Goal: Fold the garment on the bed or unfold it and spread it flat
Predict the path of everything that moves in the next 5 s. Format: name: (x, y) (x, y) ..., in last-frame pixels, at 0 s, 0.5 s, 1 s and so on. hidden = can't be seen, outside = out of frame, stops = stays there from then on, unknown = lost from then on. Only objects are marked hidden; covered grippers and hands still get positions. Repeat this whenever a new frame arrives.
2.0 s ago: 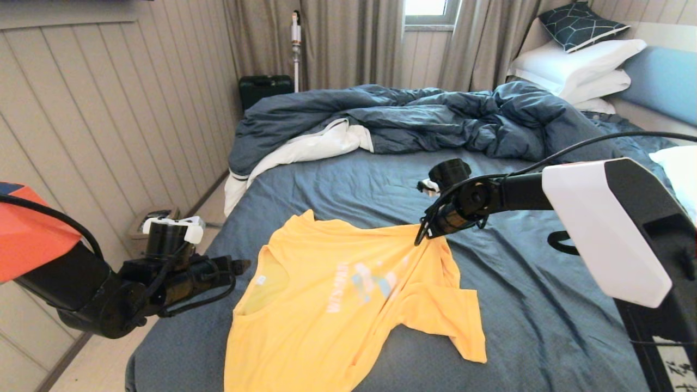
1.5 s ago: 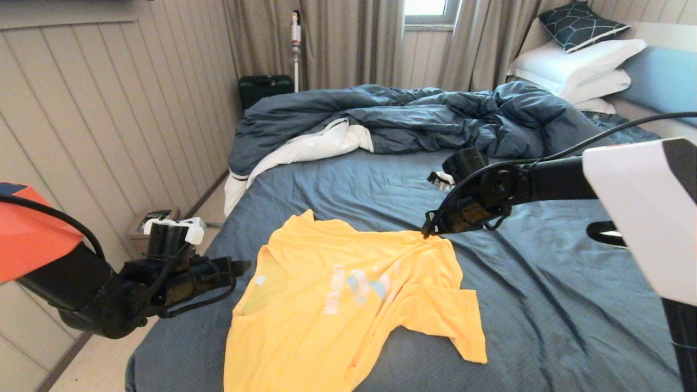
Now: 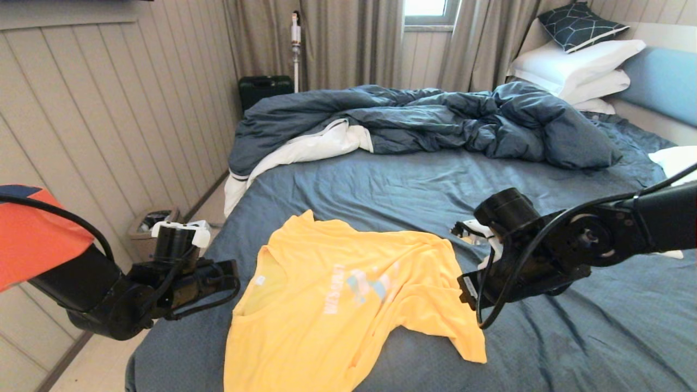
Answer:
yellow long-sleeved shirt: (334, 297) (334, 297) (335, 298) (339, 303) (344, 310) (349, 317) stops
robot's left gripper: (224, 274) (225, 277) (226, 278) (227, 281) (228, 281) (229, 283) (229, 280) (226, 258) (249, 222) (254, 230) (255, 243)
robot's right gripper: (475, 295) (453, 288) (448, 292) (467, 300) (508, 367) (525, 391) (512, 316) (512, 274) (492, 248) (486, 250) (488, 254)

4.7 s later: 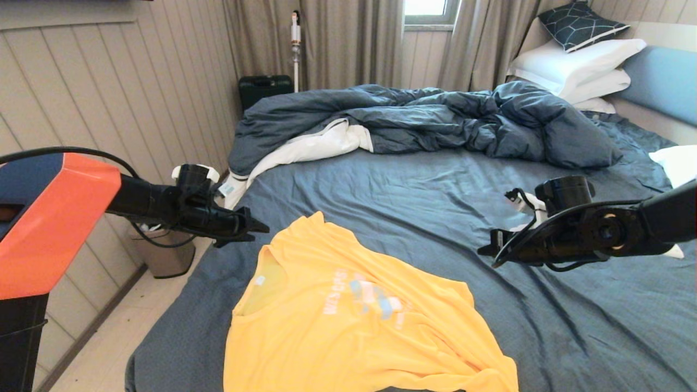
yellow long-sleeved shirt: (351, 319) (351, 319) (351, 319) (351, 319) (351, 319) (351, 319) (351, 319) (351, 319) (353, 317) (359, 310) (359, 300)
robot's left gripper: (253, 234) (255, 245) (268, 250) (270, 250) (270, 250) (270, 250) (271, 250) (271, 250) (271, 248) (256, 233) (250, 214)
robot's right gripper: (487, 251) (488, 255) (488, 256) (488, 261) (484, 276) (478, 280) (474, 289) (466, 291) (463, 279) (470, 243) (469, 222)

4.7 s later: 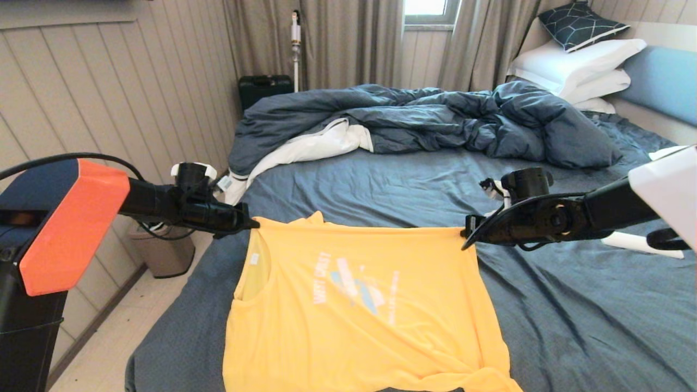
yellow long-sleeved shirt: (360, 308) (358, 296) (355, 291) stops
robot's left gripper: (250, 226) (251, 214) (252, 216) (247, 219) (239, 223) (229, 228) (220, 260) (231, 278) (237, 272) (240, 277) (242, 283)
robot's right gripper: (470, 233) (467, 219) (461, 216) (461, 218) (468, 222) (483, 223) (493, 254) (488, 288) (498, 307) (515, 328) (507, 328)

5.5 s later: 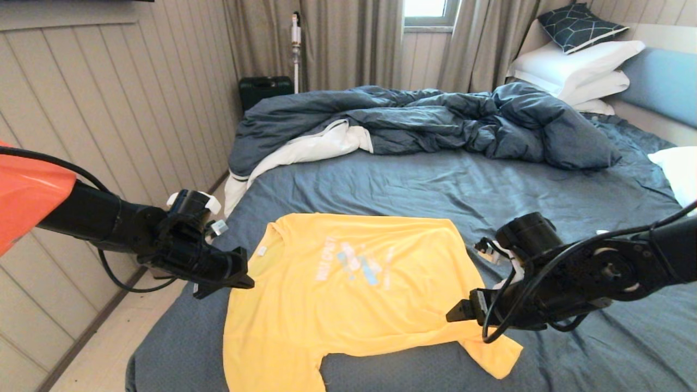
yellow long-sleeved shirt: (353, 292) (353, 292) (353, 292) (353, 292) (353, 292) (353, 292) (353, 292) (353, 292) (353, 293) (357, 298) (361, 304)
robot's right gripper: (482, 318) (474, 319) (470, 313) (479, 334) (476, 332) (478, 337) (485, 317) (472, 317) (475, 332) (493, 361) outside

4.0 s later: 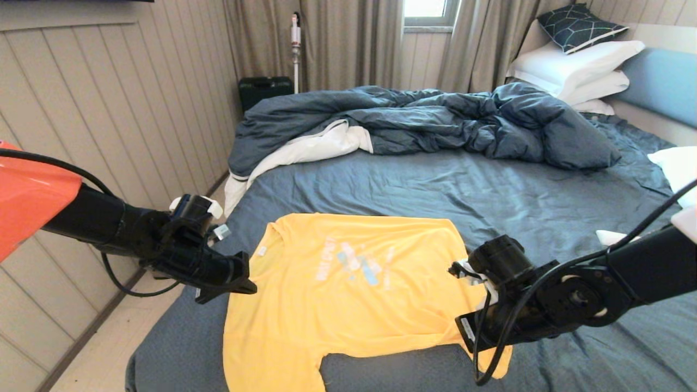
yellow long-sleeved shirt: (353, 293) (357, 298) (361, 304) (364, 308) stops
robot's left gripper: (246, 289) (247, 290) (249, 292) (249, 292) (249, 291) (234, 261) (232, 258) (224, 284) (193, 275) (53, 330) outside
robot's right gripper: (475, 332) (493, 361) outside outside outside (515, 304) (502, 280) (522, 334) (550, 330) outside outside

